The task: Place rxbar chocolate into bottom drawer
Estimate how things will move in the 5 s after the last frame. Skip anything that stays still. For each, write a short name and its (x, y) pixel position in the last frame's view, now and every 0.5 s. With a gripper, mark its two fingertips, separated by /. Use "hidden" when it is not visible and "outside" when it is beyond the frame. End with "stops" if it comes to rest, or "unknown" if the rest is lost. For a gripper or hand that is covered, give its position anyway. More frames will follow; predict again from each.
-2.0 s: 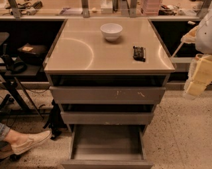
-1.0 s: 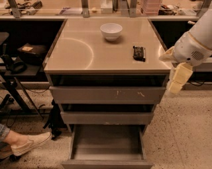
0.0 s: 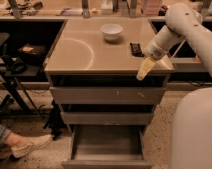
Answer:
robot gripper with yellow fingers: (139, 79)/(139, 53) (148, 67)/(153, 47) (146, 58)/(154, 41) (140, 57)/(148, 40) (134, 53)/(143, 38) (128, 49)/(138, 37) (124, 47)/(135, 36) (124, 48)/(135, 37) (126, 52)/(136, 40) (124, 55)/(135, 41) (124, 54)/(131, 43)

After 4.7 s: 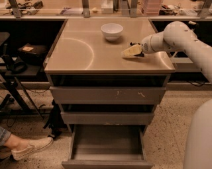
black rxbar chocolate bar: (137, 50) (137, 50) (143, 43) (153, 34) (164, 24) hidden hidden hidden hidden hidden hidden
robot gripper with yellow fingers: (122, 55)/(132, 41) (124, 53)/(130, 45) (133, 46)/(137, 40) (145, 37)/(148, 31) (156, 27)/(159, 22) outside outside outside outside outside outside

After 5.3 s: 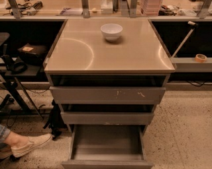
black rxbar chocolate bar: hidden hidden hidden (191, 123) (175, 133) (156, 144) (148, 147) (128, 147) (118, 146) (114, 144) (121, 137)
robot gripper with yellow fingers: outside outside outside (183, 126)/(199, 118) (167, 135)/(181, 127) (148, 146)/(161, 137) (141, 149)/(152, 141) (123, 150)/(132, 141) (113, 150)/(122, 141) (109, 147)/(118, 139) (116, 140)/(125, 133)

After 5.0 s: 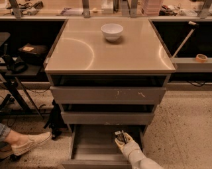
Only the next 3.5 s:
black rxbar chocolate bar: (121, 137) (126, 130) (127, 131) (126, 136) (125, 139) stops
robot gripper with yellow fingers: (116, 140)/(125, 133) (122, 132)/(130, 127) (123, 133)/(132, 128) (122, 138)/(130, 133) (122, 141)/(129, 137) stops

